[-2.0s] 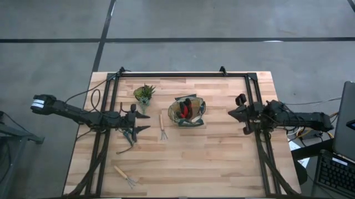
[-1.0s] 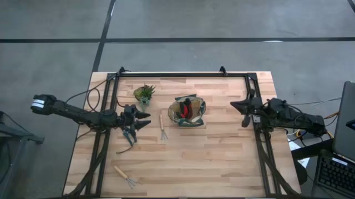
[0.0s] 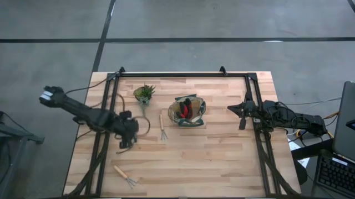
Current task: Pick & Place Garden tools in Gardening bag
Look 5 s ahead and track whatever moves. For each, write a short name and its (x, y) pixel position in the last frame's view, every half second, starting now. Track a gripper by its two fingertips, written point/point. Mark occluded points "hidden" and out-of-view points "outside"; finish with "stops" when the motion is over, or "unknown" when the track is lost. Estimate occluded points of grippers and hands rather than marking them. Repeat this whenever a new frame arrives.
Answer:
green pruning shears with strap: (128, 137) hidden hidden hidden hidden hidden (149, 126) (159, 117) (164, 111) (170, 110) (173, 110)
robot's left gripper: (134, 128)/(134, 135) (130, 136)/(129, 142) (129, 137)/(127, 143) (131, 138)/(130, 143) (133, 140)/(133, 141) (139, 136)/(139, 138) (151, 123)/(151, 125) (160, 119)/(161, 121) (164, 109)/(165, 111) (172, 108)/(173, 110) (174, 108)/(175, 110)

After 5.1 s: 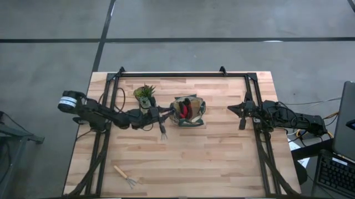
green pruning shears with strap: (174, 111) (174, 112) (172, 114) (169, 113) (166, 111) stops
robot's left gripper: (174, 109)/(175, 111) (174, 111)/(175, 113) (173, 113)/(174, 115) (171, 110)/(172, 112) (166, 105)/(170, 112) (157, 104)/(161, 111) (156, 115)/(157, 123) (156, 126)/(157, 134) (160, 133)/(161, 141) (161, 135)/(162, 142) (162, 138)/(163, 139)

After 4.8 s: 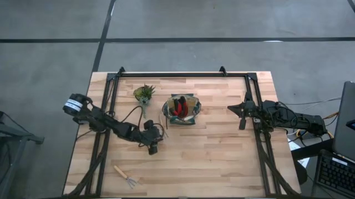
wooden-handled hand rake: (163, 127) (169, 135) (174, 143) (179, 150) (179, 150) (179, 150) (179, 150) (180, 149) (185, 148) (191, 146) (193, 147)
robot's left gripper: (162, 137)/(162, 140) (165, 143)/(165, 143) (167, 155)/(167, 155) (171, 154)/(171, 154) (168, 155)/(168, 156) (173, 157)/(172, 162) (174, 160)/(173, 166) (174, 160)/(174, 163) (179, 161)/(179, 161) (187, 155)/(187, 155) (188, 155)/(188, 155)
robot's right gripper: (227, 108)/(227, 108) (227, 108)/(227, 108) (227, 108)/(227, 108) (227, 107)/(227, 107) (227, 103)/(227, 103) (223, 106)/(223, 106) (223, 106)/(223, 106) (223, 105)/(223, 105) (220, 116)/(220, 116) (216, 129)/(216, 129) (207, 141)/(205, 136)

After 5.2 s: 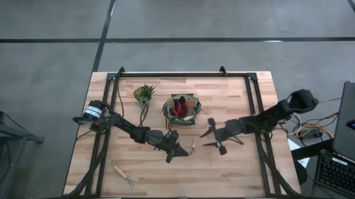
wooden-handled hand rake: (193, 147) (192, 150) (192, 151) (192, 151) (191, 150) (193, 134) (193, 122) (192, 117) stops
robot's left gripper: (188, 154)/(188, 154) (188, 155)/(188, 155) (188, 155)/(188, 155) (188, 155)/(188, 155) (189, 150)/(188, 155) (188, 149)/(186, 156) (178, 143)/(177, 151) (170, 137)/(170, 145) stops
robot's right gripper: (202, 145)/(200, 139) (193, 153)/(190, 147) (191, 154)/(190, 150) (191, 153)/(190, 151) (192, 152)/(191, 150) (190, 136)/(190, 133) (192, 124)/(192, 122) (190, 119)/(190, 117) (185, 118)/(186, 116) stops

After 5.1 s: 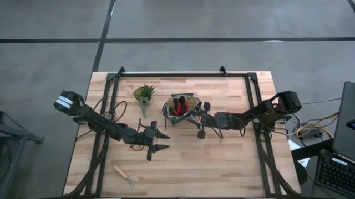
wooden-handled hand rake: (125, 177) (125, 177) (125, 177) (125, 177) (125, 177) (125, 177) (125, 177) (125, 177) (129, 173) (140, 164) (150, 155)
robot's left gripper: (170, 138)/(170, 147) (170, 139)/(169, 147) (170, 138)/(169, 146) (169, 149)/(168, 157) (149, 159)/(148, 167) (129, 166)/(128, 175) (126, 171)/(125, 179) (126, 172)/(125, 181) (124, 173)/(123, 180) (130, 172)/(131, 175) (147, 158)/(147, 161)
robot's right gripper: (187, 119)/(188, 115) (189, 118)/(190, 111) (192, 122)/(194, 115) (192, 126)/(193, 118) stops

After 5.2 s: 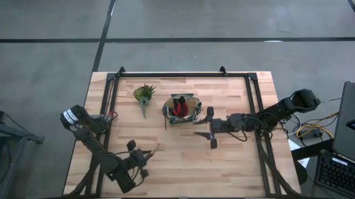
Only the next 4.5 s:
wooden-handled hand rake: (154, 151) (159, 146) (163, 141) (168, 137) (169, 135) (169, 135) (172, 135) (176, 135) (179, 134) (179, 126)
robot's left gripper: (152, 151)/(153, 154) (160, 142)/(162, 144) (166, 139)/(168, 141) (165, 136)/(167, 139) (166, 134)/(168, 137) (167, 135)/(169, 137) (167, 134)/(170, 137) (165, 134)/(172, 143) (163, 136)/(170, 146) (163, 136)/(169, 146)
robot's right gripper: (193, 132)/(193, 124) (192, 145)/(190, 137) (175, 148)/(175, 139) (167, 144)/(168, 136) (167, 141)/(167, 133) (166, 138)/(167, 134) (167, 138)/(167, 135) (172, 135)/(172, 133) (175, 133)/(175, 131) (175, 122)/(175, 120)

